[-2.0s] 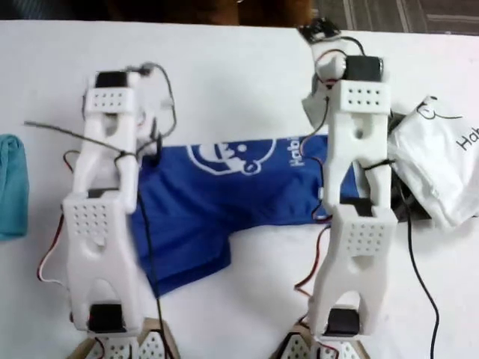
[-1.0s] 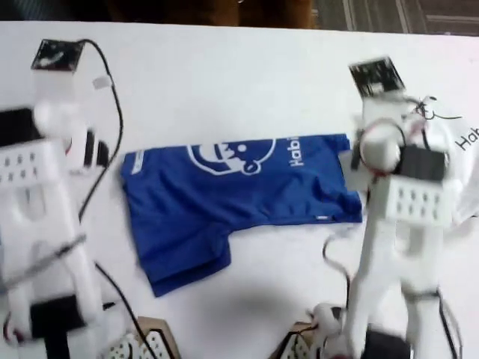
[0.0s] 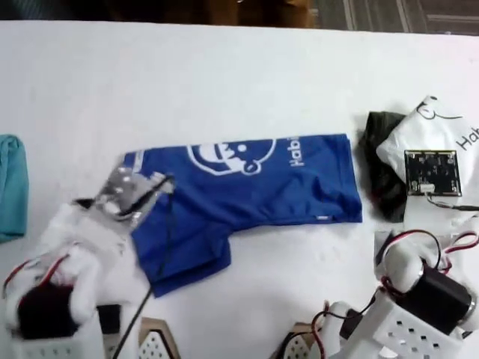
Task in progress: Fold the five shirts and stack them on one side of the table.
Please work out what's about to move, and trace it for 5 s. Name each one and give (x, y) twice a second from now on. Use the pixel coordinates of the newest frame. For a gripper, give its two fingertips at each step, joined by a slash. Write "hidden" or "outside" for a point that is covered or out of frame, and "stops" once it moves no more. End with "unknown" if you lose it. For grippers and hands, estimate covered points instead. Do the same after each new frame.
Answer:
blue printed T-shirt: (228, 197) (228, 197) (228, 197) (228, 197) (229, 197) (232, 192) (240, 185) (244, 182) stops
left gripper: (117, 227)/(82, 205) (173, 254)/(142, 223) (203, 276)/(178, 239) (192, 288)/(180, 258) (194, 276)/(187, 267) (202, 250)/(196, 243) (202, 211)/(195, 204) (197, 178)/(190, 172) (186, 162)/(177, 154) (178, 164)/(161, 152) (187, 180)/(158, 160)
right gripper: (386, 247)/(417, 248) (383, 243)/(412, 241) (381, 240)/(409, 236) (381, 239)/(410, 236) (383, 237)/(412, 233) (385, 234)/(413, 231) (385, 233)/(414, 230) (385, 233)/(414, 230) (385, 233)/(414, 230) (382, 233)/(411, 229) (375, 232)/(404, 226)

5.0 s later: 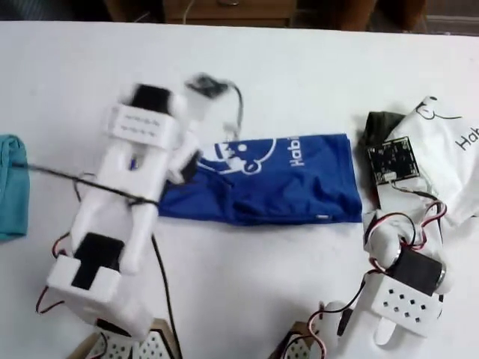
left gripper: (187, 180)/(158, 160) (171, 191)/(157, 167) (173, 164)/(160, 153) (122, 144)/(99, 145) (99, 190)/(62, 189) (106, 203)/(66, 201) (116, 205)/(81, 202) (129, 201)/(103, 195) (142, 196)/(124, 188) (142, 195)/(125, 188) (112, 185)/(85, 184)
right gripper: (375, 232)/(404, 226) (373, 233)/(402, 227) (373, 232)/(403, 226) (372, 233)/(401, 227) (358, 231)/(387, 225) (339, 188)/(373, 181) (332, 174)/(363, 167) (333, 177)/(355, 173) (335, 181)/(347, 179) (341, 180)/(352, 179) (312, 154)/(322, 151)

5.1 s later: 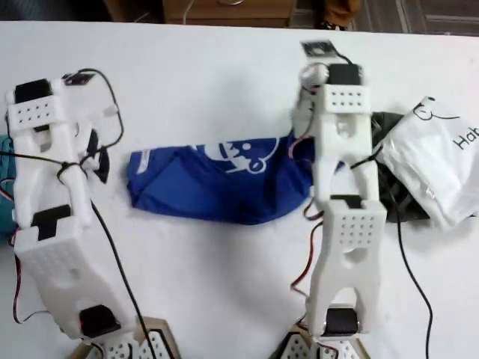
blue printed T-shirt: (235, 179) (204, 180) (192, 181) stops
left gripper: (104, 182)/(75, 183) (83, 180)/(54, 184) (29, 179)/(10, 189) (9, 181)/(0, 194) (13, 184)/(0, 196) (19, 191)/(0, 202) (18, 195)/(0, 206) (17, 195)/(0, 206) (17, 195)/(0, 206) (17, 195)/(0, 206) (44, 190)/(24, 197)
right gripper: (305, 148)/(314, 144) (227, 152)/(236, 146) (169, 184)/(178, 177) (148, 198)/(160, 188) (170, 173)/(193, 157) (186, 175)/(212, 156) (188, 179)/(207, 163) (187, 173)/(199, 163) (181, 178)/(192, 168) (174, 186)/(186, 175) (181, 180)/(196, 169)

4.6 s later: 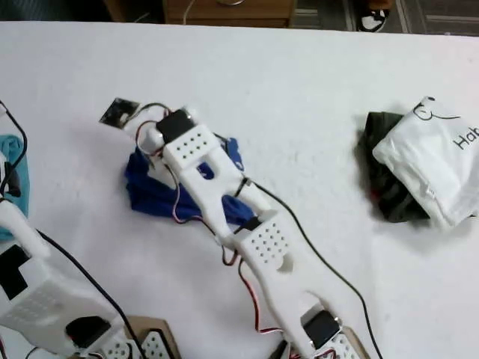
left gripper: (17, 195)/(0, 206) (51, 189)/(30, 194) (85, 183)/(60, 182) (114, 179)/(87, 172) (126, 183)/(103, 174) (137, 187)/(119, 175) (143, 190)/(125, 174) (160, 183)/(135, 162) (201, 177)/(181, 159) (186, 195)/(171, 175) (152, 200)/(136, 179)
right gripper: (172, 188)/(185, 177) (184, 178)/(198, 167) (195, 167)/(212, 157) (207, 159)/(225, 149) (218, 158)/(236, 149) (230, 156)/(248, 148) (240, 154)/(257, 148) (248, 150)/(266, 143) (256, 147)/(275, 141) (255, 147)/(274, 141) (256, 143)/(275, 136)

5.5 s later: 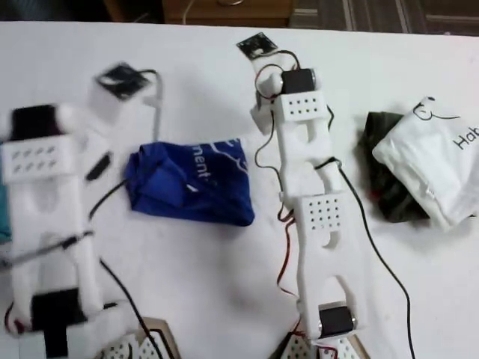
left gripper: (105, 180)/(77, 161) (45, 178)/(29, 178) (5, 182)/(0, 194) (6, 196)/(0, 207) (10, 209)/(0, 219) (3, 215)/(0, 226) (4, 215)/(0, 226) outside outside outside outside
right gripper: (266, 135)/(286, 129) (233, 143)/(253, 133) (203, 155)/(223, 142) (179, 171)/(200, 155) (168, 183)/(185, 168) (168, 188)/(178, 178) (161, 191)/(170, 182) (149, 217)/(158, 207) (156, 209)/(171, 195) (169, 192)/(191, 173) (164, 207)/(184, 188)

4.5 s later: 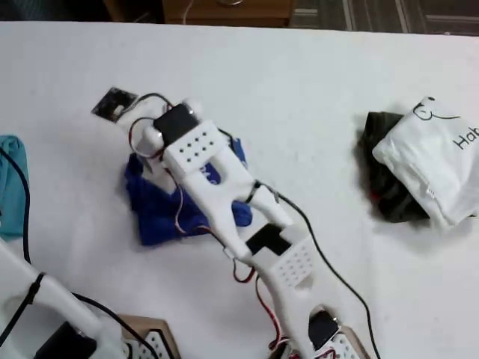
left gripper: outside outside outside outside outside outside outside (32, 188)/(4, 197) (60, 180)/(35, 187) (106, 167)/(88, 171) (143, 156)/(130, 156)
right gripper: (169, 192)/(191, 173) (164, 207)/(184, 188) (160, 220)/(177, 203) (157, 233)/(170, 218) (153, 245)/(164, 233) (142, 248)/(155, 231) (136, 242)/(152, 222) (183, 189)/(205, 173) (219, 156)/(242, 144) (227, 156)/(247, 146) (237, 155)/(254, 146)

